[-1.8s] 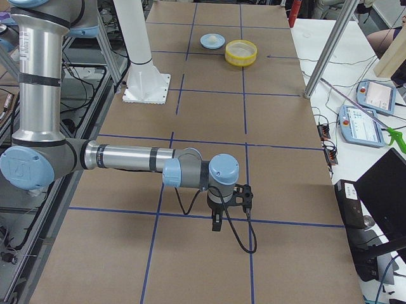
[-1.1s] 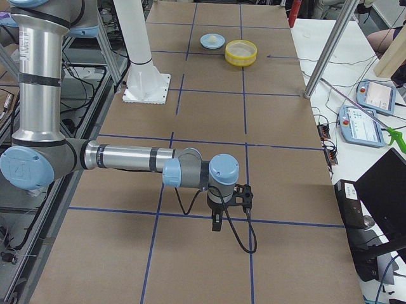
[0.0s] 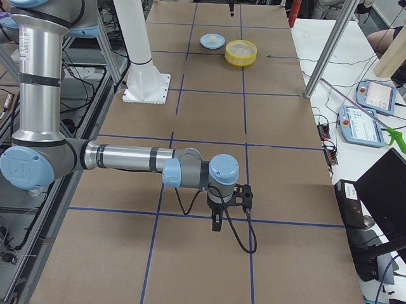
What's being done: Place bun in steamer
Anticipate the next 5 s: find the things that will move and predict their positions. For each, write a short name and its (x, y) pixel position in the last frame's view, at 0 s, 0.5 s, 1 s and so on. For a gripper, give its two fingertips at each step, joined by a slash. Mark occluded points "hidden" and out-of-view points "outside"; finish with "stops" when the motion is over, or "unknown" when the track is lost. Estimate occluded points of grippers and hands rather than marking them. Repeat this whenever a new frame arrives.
white bun: (213, 39) (213, 39) (213, 39) (213, 39) (213, 39) (213, 39) (213, 39) (220, 38) (229, 36) (233, 40) (237, 44)
robot's left gripper: (231, 15)/(231, 20) (220, 29)/(220, 34) (212, 37)/(212, 42) (212, 39)/(211, 44) (211, 41)/(211, 45) (212, 41)/(211, 45) (212, 43)/(212, 45) (214, 41)/(214, 42) (227, 39)/(227, 40) (239, 43)/(239, 45) (242, 48)/(242, 50)

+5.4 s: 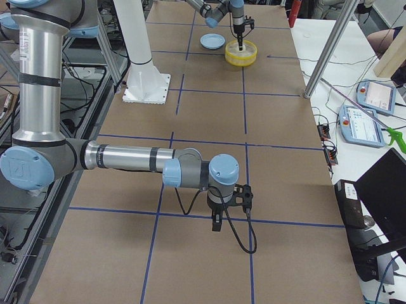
robot's left gripper: (240, 51)/(240, 53) (238, 53)/(238, 56) (237, 54)/(237, 57) (237, 53)/(237, 57) (243, 41)/(243, 47) (246, 12)/(244, 18) outside outside outside stops

